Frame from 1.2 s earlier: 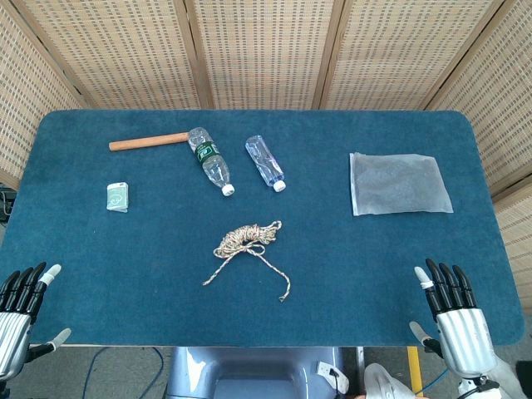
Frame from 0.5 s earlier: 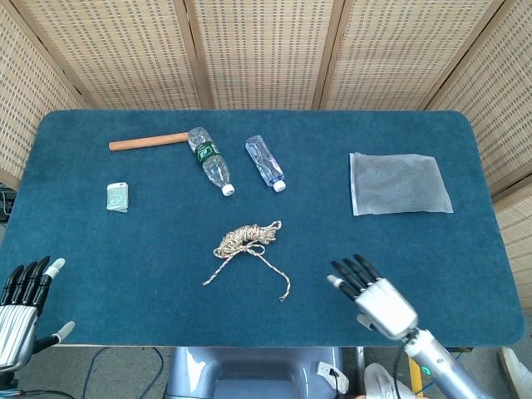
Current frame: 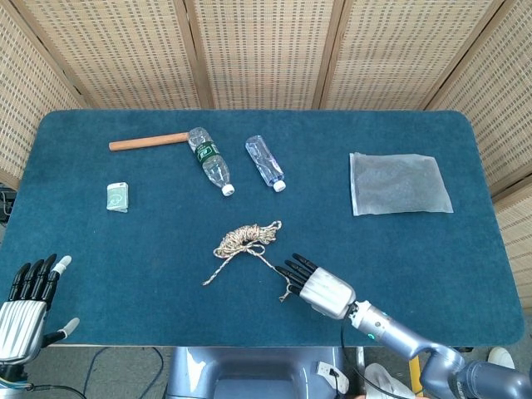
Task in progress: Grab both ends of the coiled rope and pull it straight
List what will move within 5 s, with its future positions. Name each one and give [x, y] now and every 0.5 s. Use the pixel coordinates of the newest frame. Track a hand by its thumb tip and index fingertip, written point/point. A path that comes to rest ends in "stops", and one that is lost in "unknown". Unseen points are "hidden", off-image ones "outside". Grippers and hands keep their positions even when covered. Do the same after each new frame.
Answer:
left robot hand: [76, 320]/[68, 259] [77, 320]/[69, 258] [77, 319]/[69, 257] [77, 319]/[68, 257] [78, 318]/[70, 256] [100, 312]/[100, 252] [138, 300]/[149, 248] [177, 294]/[188, 260] [203, 293]/[210, 268] [214, 292]/[219, 270] [213, 288]/[218, 268]
right robot hand: [293, 294]/[283, 278] [279, 286]/[275, 276] [274, 285]/[271, 274] [271, 283]/[269, 274] [272, 280]/[269, 273] [274, 276]/[272, 271] [277, 273]/[275, 269] stops

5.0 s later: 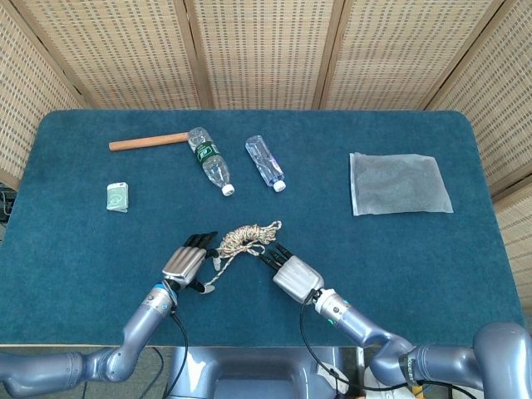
coiled beige rope: [249, 243] [249, 243] [248, 242] [248, 241] [248, 241] [247, 241] [243, 243] [238, 245] [237, 245] [236, 245] [234, 238]
left robot hand: [213, 288]/[218, 268] [211, 284]/[215, 268] [208, 280]/[211, 267] [208, 276]/[210, 268] [208, 272]/[210, 267] [204, 266]/[205, 262] [182, 247]/[183, 243] [159, 228]/[159, 224] [142, 223]/[142, 219] [125, 220]/[125, 216] [121, 221]/[121, 218]
right robot hand: [278, 271]/[275, 267] [279, 270]/[276, 266] [281, 269]/[278, 265] [280, 269]/[277, 265] [281, 269]/[278, 265] [283, 267]/[280, 263] [298, 261]/[295, 257] [317, 253]/[314, 250] [338, 246]/[335, 243] [354, 240]/[352, 237] [363, 238]/[362, 234]

